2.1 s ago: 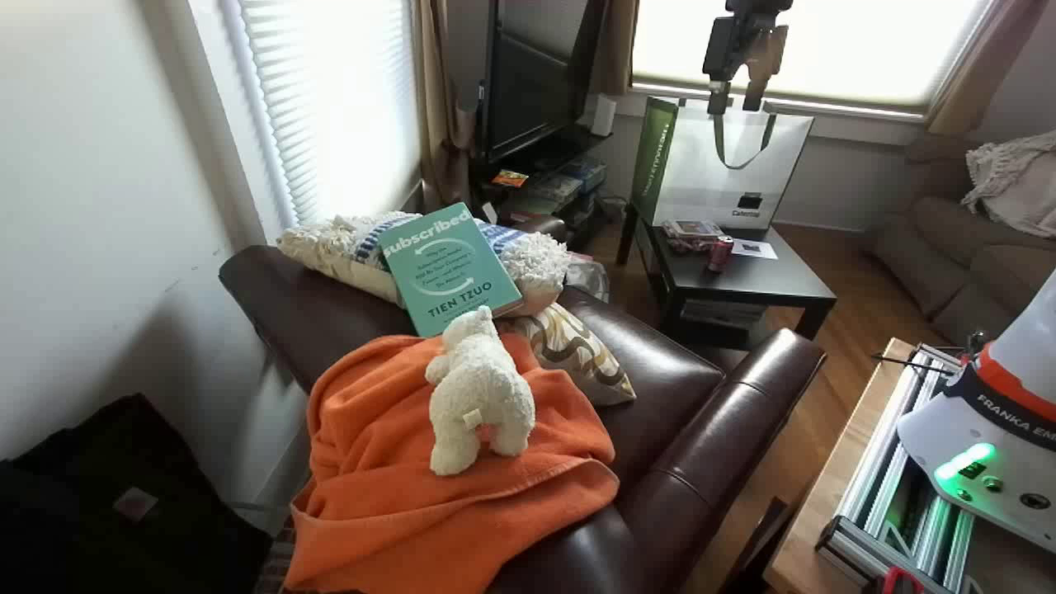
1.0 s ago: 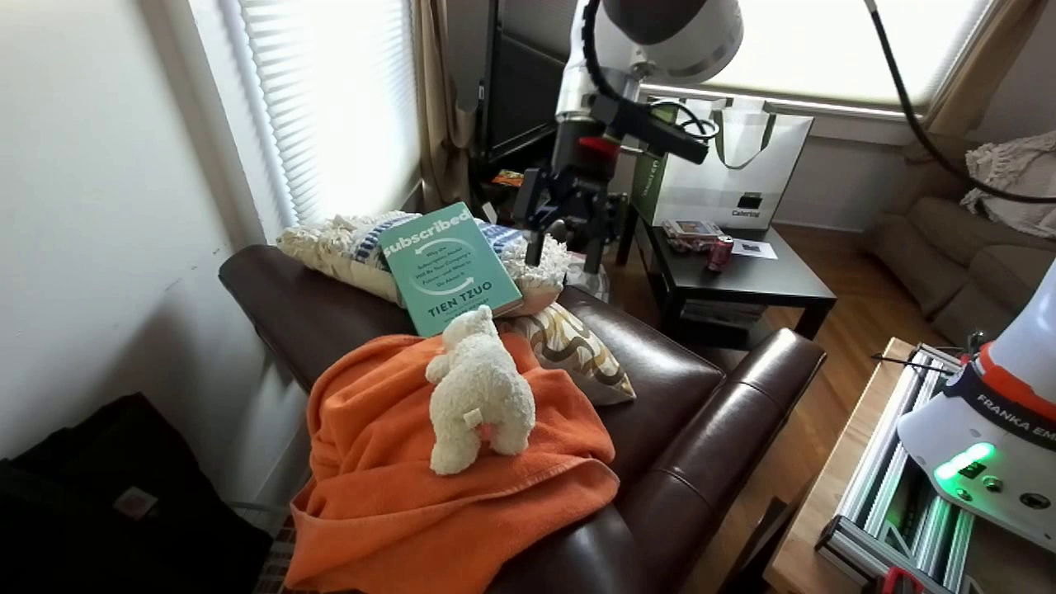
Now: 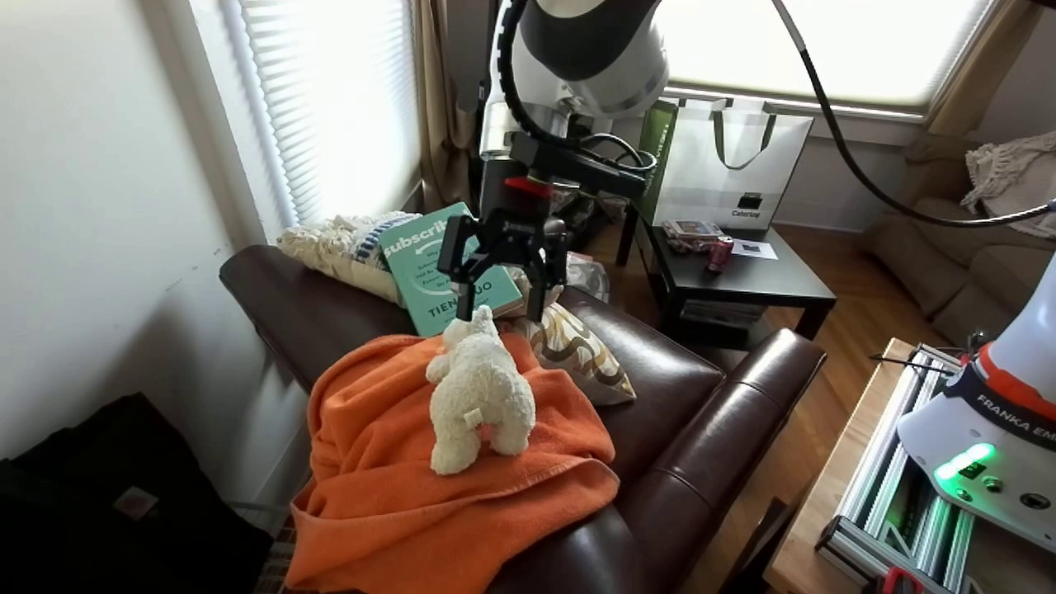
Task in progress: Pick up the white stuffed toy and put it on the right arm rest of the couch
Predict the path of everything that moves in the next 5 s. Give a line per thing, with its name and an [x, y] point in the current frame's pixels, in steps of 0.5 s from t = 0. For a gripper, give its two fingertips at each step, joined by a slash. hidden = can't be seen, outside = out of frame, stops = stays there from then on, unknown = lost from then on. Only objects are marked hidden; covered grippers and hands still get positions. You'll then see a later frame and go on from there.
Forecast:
white stuffed bear: [478, 393] [478, 393] [478, 396] [476, 385] [472, 349] [511, 329] [562, 305] [640, 267] [646, 258] [698, 225] [747, 235]
gripper: [533, 321]/[470, 321] [515, 359]/[447, 365] [495, 372]/[465, 376] [485, 361]/[477, 362] [488, 324]/[480, 322] [520, 305]/[513, 302] [583, 294]/[576, 290] [654, 258]/[649, 254] [658, 249]/[653, 245] [709, 219]/[705, 216] [757, 235]/[754, 233]

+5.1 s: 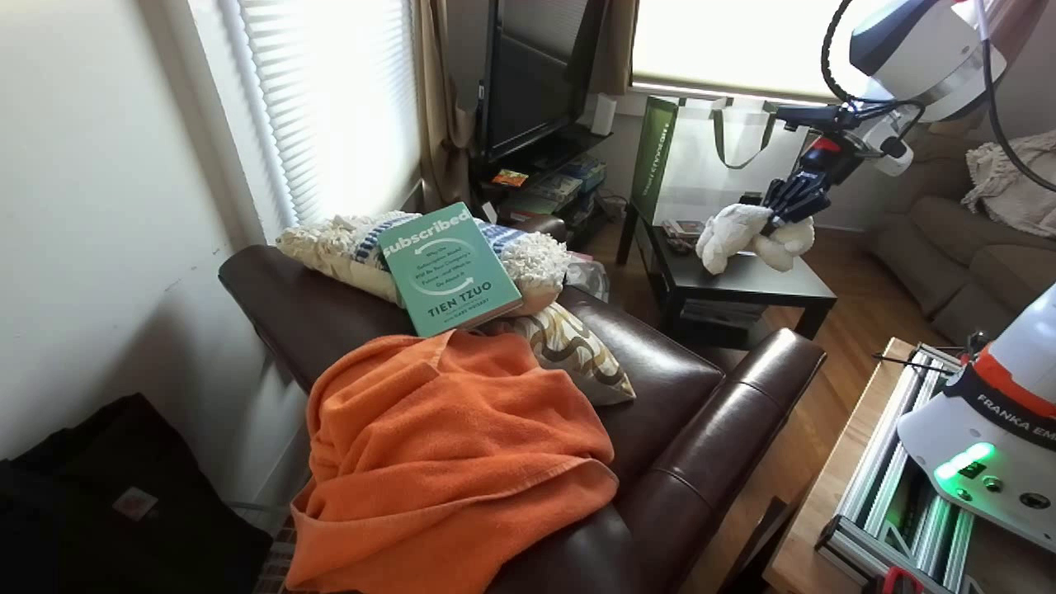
white stuffed bear: [754, 236] [760, 246] [786, 277] [816, 302] [819, 309] [814, 315] [799, 320] [789, 331] [793, 349] [790, 360] [785, 364]
gripper: [761, 237]/[758, 236] [764, 246]/[761, 245] [796, 272]/[793, 272] [823, 300]/[819, 300] [831, 305]/[827, 305] [815, 310]/[810, 310] [802, 309]/[798, 308] [799, 319]/[794, 319] [803, 337]/[798, 337] [799, 356]/[794, 356] [787, 356]/[782, 354]

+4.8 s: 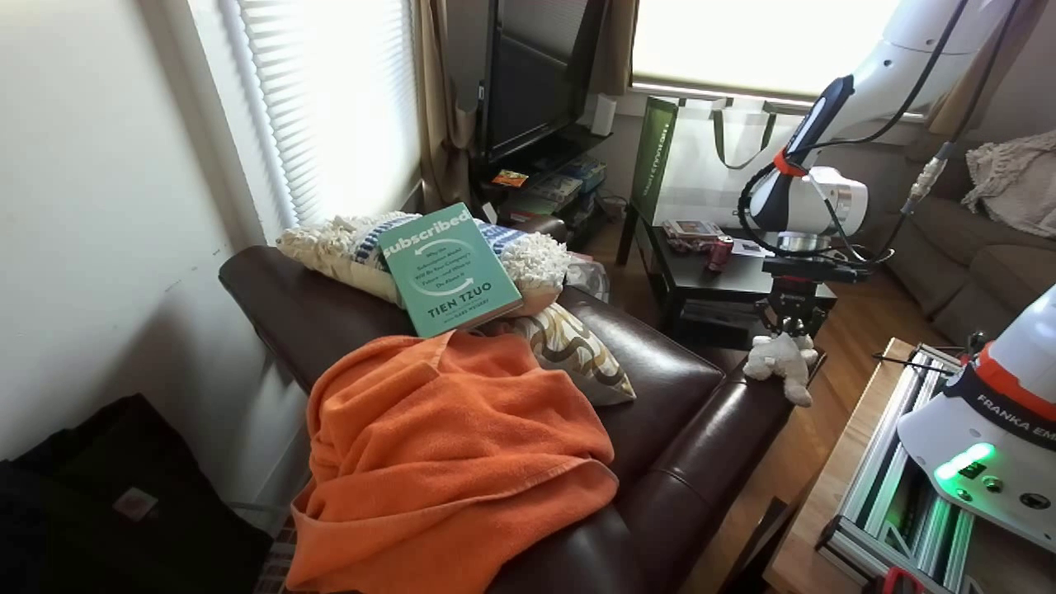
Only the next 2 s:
gripper: [785, 353]/[780, 352] [797, 364]/[792, 363] [797, 359]/[792, 357] [804, 354]/[782, 348] [821, 345]/[775, 332]

